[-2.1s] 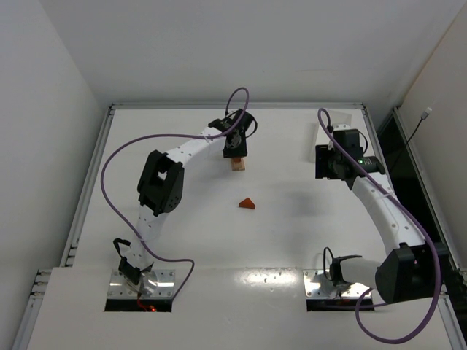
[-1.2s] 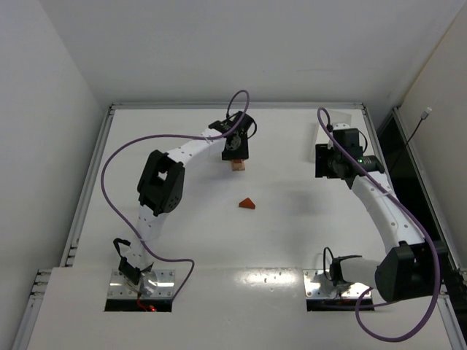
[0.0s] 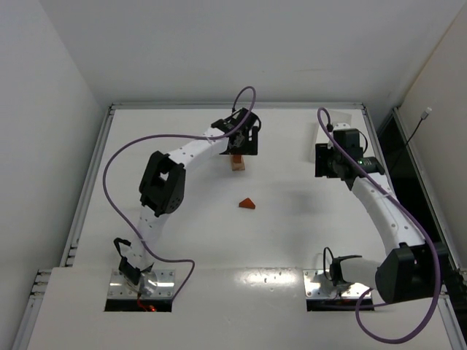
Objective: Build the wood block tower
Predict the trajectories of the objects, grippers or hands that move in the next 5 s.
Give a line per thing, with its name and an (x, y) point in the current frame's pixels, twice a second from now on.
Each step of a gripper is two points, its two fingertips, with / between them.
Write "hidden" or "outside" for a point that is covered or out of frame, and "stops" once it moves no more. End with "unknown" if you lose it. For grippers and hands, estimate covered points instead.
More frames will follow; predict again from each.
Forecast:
robot's left gripper: (232, 154)/(251, 154) (229, 148)/(248, 148) (228, 151)/(246, 150) (233, 152)/(245, 151) (235, 152)/(244, 152) (237, 153)/(243, 152) (231, 155)/(246, 154) (231, 155)/(247, 154) (233, 147)/(250, 146) (207, 126)/(230, 124) (131, 152)/(152, 141)
robot's right gripper: (318, 169)/(332, 169) (318, 169)/(332, 169) (317, 169)/(331, 169) (317, 169)/(330, 169) (317, 169)/(330, 169) (317, 169)/(330, 169) (317, 168)/(329, 168) (316, 168)/(329, 167) (312, 168)/(328, 167) (290, 176)/(307, 169) (258, 198)/(265, 190)

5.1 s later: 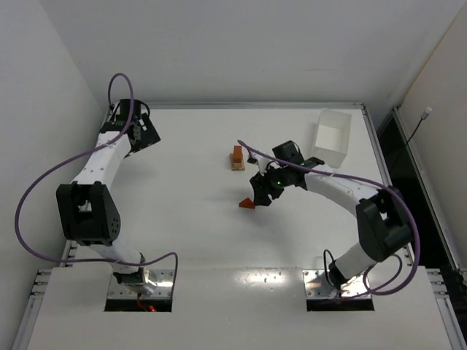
red-brown triangular block: (247, 203) (247, 203) (247, 203) (247, 204) (245, 205) (244, 205) (243, 206) (249, 196) hidden (242, 178) (237, 180)
robot's left gripper: (132, 153)/(153, 143) (136, 156)/(157, 146) (141, 158)/(161, 148) (143, 159)/(162, 149) (143, 159)/(163, 150) (145, 160)/(164, 150) (145, 160)/(165, 150) (165, 169)/(182, 161) (190, 172)/(195, 164) (206, 165)/(211, 165) (216, 163)/(223, 172)
robot's right gripper: (254, 203)/(261, 195) (249, 209)/(253, 202) (249, 203)/(253, 197) (247, 206)/(251, 200) (246, 210)/(249, 205) (247, 210)/(249, 206) (248, 211)/(249, 210) (254, 200)/(255, 199) (256, 174)/(257, 173) (249, 181)/(250, 180) (242, 183)/(242, 181)

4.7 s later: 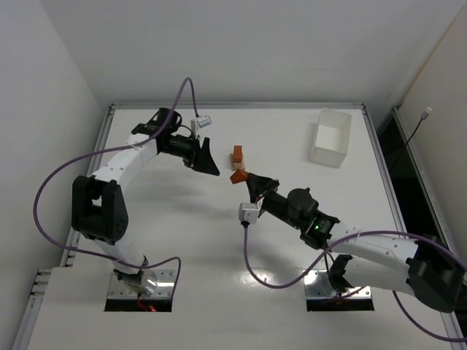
red-brown triangular block: (239, 176) (236, 182) (236, 181) (236, 180) (236, 180) (234, 180) (233, 178) (233, 178) (237, 182) (240, 192) (238, 197)
robot's left gripper: (213, 170)/(219, 173) (216, 155)/(225, 168) (224, 167)/(231, 185) (228, 168)/(234, 189) (228, 167)/(235, 188) (229, 168)/(235, 187) (232, 173)/(234, 182) (231, 173)/(234, 180) (228, 174)/(231, 196) (229, 178)/(229, 199) (233, 183)/(231, 202)
robot's right gripper: (245, 179)/(246, 178) (242, 185)/(242, 183) (241, 183)/(242, 182) (241, 183)/(241, 182) (241, 183)/(241, 182) (236, 182)/(237, 181) (236, 183)/(236, 182) (237, 183)/(237, 183) (240, 186)/(241, 186) (246, 201)/(246, 200) (243, 203)/(243, 202)

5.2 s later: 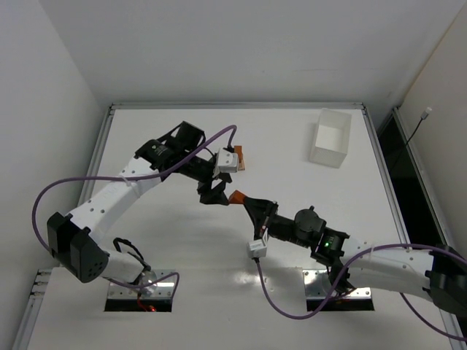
red-brown triangular block: (237, 198) (234, 200) (233, 201) (232, 199) (233, 195) (232, 193) (232, 176) (227, 157) (236, 150) (234, 154) (236, 150)
robot's left gripper: (232, 185)/(230, 203) (234, 186)/(231, 202) (235, 188)/(232, 203) (235, 189)/(232, 203) (234, 194)/(233, 201) (235, 192)/(234, 198) (231, 183)/(233, 188) (226, 151)/(232, 152) (238, 149)/(243, 148) (233, 152)/(238, 152) (235, 145)/(240, 145)
robot's right gripper: (242, 204)/(242, 203) (240, 206)/(240, 206) (239, 207)/(239, 207) (237, 205)/(237, 204) (238, 201)/(238, 200) (238, 204)/(238, 192) (252, 182)/(259, 165) (312, 173)/(328, 167) (339, 174)/(355, 178) (336, 177)/(350, 180) (334, 177)/(347, 180)

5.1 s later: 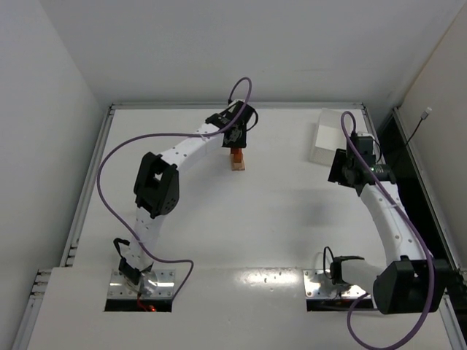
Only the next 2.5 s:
robot's left gripper: (235, 146)/(240, 146) (237, 149)/(242, 149) (237, 150)/(243, 150) (237, 152)/(243, 152) (231, 151)/(248, 153) (208, 135)/(233, 137)
robot's right gripper: (334, 177)/(347, 180) (334, 177)/(346, 180) (334, 177)/(345, 180) (332, 176)/(342, 179) (330, 175)/(341, 178) (316, 175)/(336, 174)

